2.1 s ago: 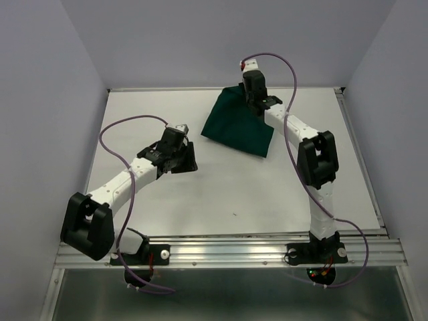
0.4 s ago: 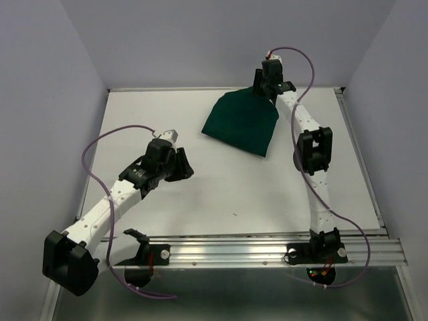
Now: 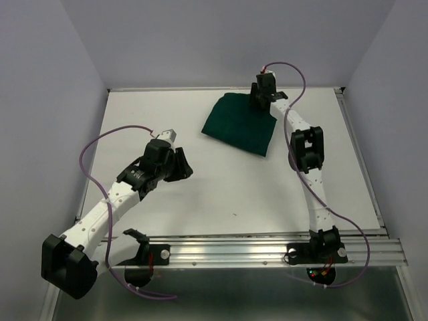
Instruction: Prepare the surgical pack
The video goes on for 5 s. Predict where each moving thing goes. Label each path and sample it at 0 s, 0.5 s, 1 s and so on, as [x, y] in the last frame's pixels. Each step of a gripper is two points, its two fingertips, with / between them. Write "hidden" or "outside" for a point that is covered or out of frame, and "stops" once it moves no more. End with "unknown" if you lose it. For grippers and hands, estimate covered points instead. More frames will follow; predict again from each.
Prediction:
dark green folded surgical drape pack: [241, 124] [235, 143] [218, 178] [225, 174] [235, 169] [235, 169] [235, 168] [235, 167] [240, 166] [244, 166] [248, 168]
robot's left gripper: [181, 172]/[192, 170] [184, 173]/[195, 171] [183, 172]/[193, 169] [193, 164]/[203, 161] [212, 139]/[221, 138] [178, 162]/[188, 158] [192, 173]/[201, 170] [197, 169]/[205, 166] [196, 168]/[204, 165] [202, 161]/[210, 159] [205, 158]/[213, 156]
robot's right gripper: [249, 102]/[258, 104] [247, 124]/[255, 126] [234, 157]/[242, 163] [243, 144]/[255, 152] [272, 145]/[286, 155] [264, 173]/[277, 185] [262, 170]/[264, 172] [266, 150]/[266, 150] [264, 133]/[264, 133] [273, 137]/[273, 137] [284, 154]/[284, 154]

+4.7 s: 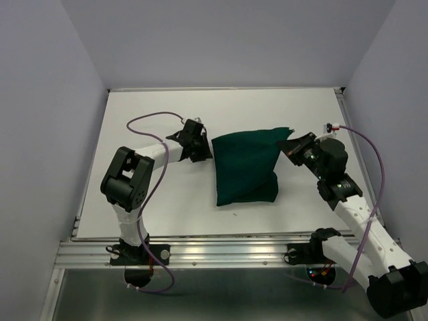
dark green folded surgical drape pack: [246, 166] [250, 170] [252, 172] [252, 172] [251, 172] [251, 172] [251, 172] [242, 173] [229, 174] [219, 175] [220, 175]
robot's left gripper: [204, 158]/[212, 156] [206, 159]/[213, 157] [204, 155]/[212, 154] [233, 155]/[241, 155] [246, 167]/[254, 167] [247, 170]/[255, 171] [248, 170]/[255, 170] [246, 170]/[254, 170] [237, 163]/[246, 164] [185, 153]/[197, 150] [185, 176]/[199, 172]
robot's right gripper: [277, 140]/[277, 140] [285, 165]/[285, 165] [283, 185]/[283, 185] [278, 181]/[278, 181] [277, 178]/[277, 178] [286, 171]/[292, 177] [282, 165]/[282, 165] [268, 169]/[268, 169] [245, 170]/[245, 170] [242, 170]/[242, 170] [240, 170]/[240, 170]

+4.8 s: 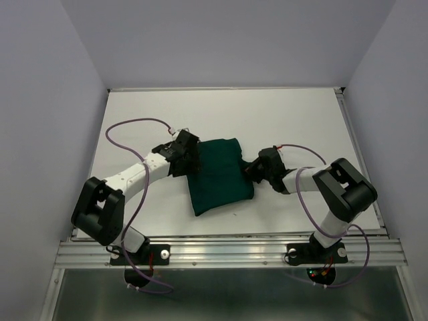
dark green folded surgical drape pack: [219, 175] [222, 175] [224, 175] [227, 175] [229, 175] [230, 175] [227, 176] [224, 176] stops
robot's left gripper: [183, 172]/[198, 169] [192, 177]/[204, 174] [197, 176]/[205, 174] [204, 173]/[211, 172] [206, 173]/[212, 172] [206, 173]/[211, 171] [201, 171]/[207, 170] [199, 171]/[204, 170] [199, 171]/[204, 170] [198, 170]/[204, 169] [192, 155]/[206, 154]
robot's right gripper: [240, 170]/[240, 170] [240, 170]/[240, 170] [240, 170]/[240, 170] [257, 173]/[259, 174] [265, 167]/[267, 168] [263, 169]/[265, 171] [263, 170]/[265, 171] [263, 171]/[265, 171] [254, 172]/[255, 173] [248, 177]/[248, 177] [256, 165]/[271, 176]

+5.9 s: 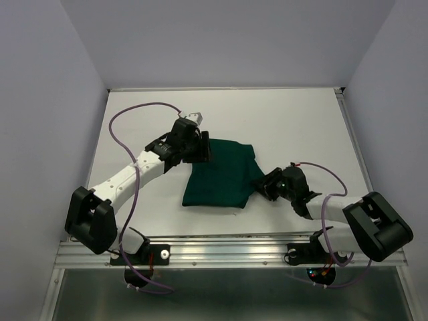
dark green folded surgical drape pack: [222, 174] [222, 173] [226, 172] [236, 177] [238, 177] [238, 177] [238, 177] [239, 177] [239, 177] [231, 173] [227, 171]
robot's left gripper: [198, 157]/[212, 156] [201, 156]/[215, 156] [204, 153]/[218, 153] [206, 155]/[219, 154] [217, 157]/[229, 158] [248, 171]/[262, 176] [248, 165]/[263, 170] [251, 169]/[262, 173] [258, 172]/[261, 173] [250, 167]/[253, 168] [245, 163]/[248, 164]
robot's right gripper: [251, 181]/[254, 185] [254, 158]/[254, 158] [262, 158]/[262, 158] [270, 192]/[270, 192] [270, 193]/[270, 193] [268, 194]/[268, 194] [269, 195]/[269, 195] [269, 195]/[269, 195] [268, 195]/[269, 195] [271, 182]/[273, 184] [260, 178]/[260, 178]

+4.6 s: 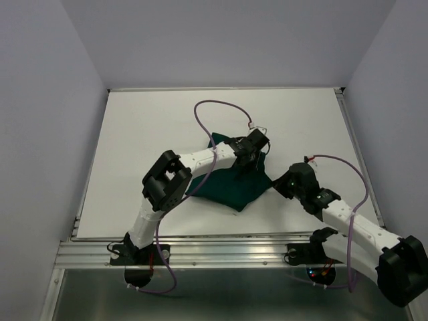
dark green folded surgical drape pack: [229, 173] [226, 171] [216, 165] [209, 161] [207, 159] [204, 159] [202, 159] [204, 159] [208, 161] [216, 157] [225, 150]
robot's left gripper: [248, 166]/[251, 167] [245, 162]/[248, 163] [235, 154]/[238, 154] [228, 147]/[231, 148] [227, 146]/[230, 147] [224, 147]/[227, 147] [223, 145]/[226, 146] [221, 147]/[224, 147] [226, 149]/[229, 149] [236, 146]/[239, 146] [239, 140]/[259, 141]
robot's right gripper: [271, 181]/[271, 182] [257, 180]/[257, 180] [235, 171]/[235, 171] [230, 166]/[230, 167] [233, 165]/[234, 165] [221, 165]/[221, 166] [219, 166]/[220, 166] [213, 166]/[213, 167] [224, 170]/[230, 173] [262, 163]/[274, 171] [278, 165]/[295, 176]

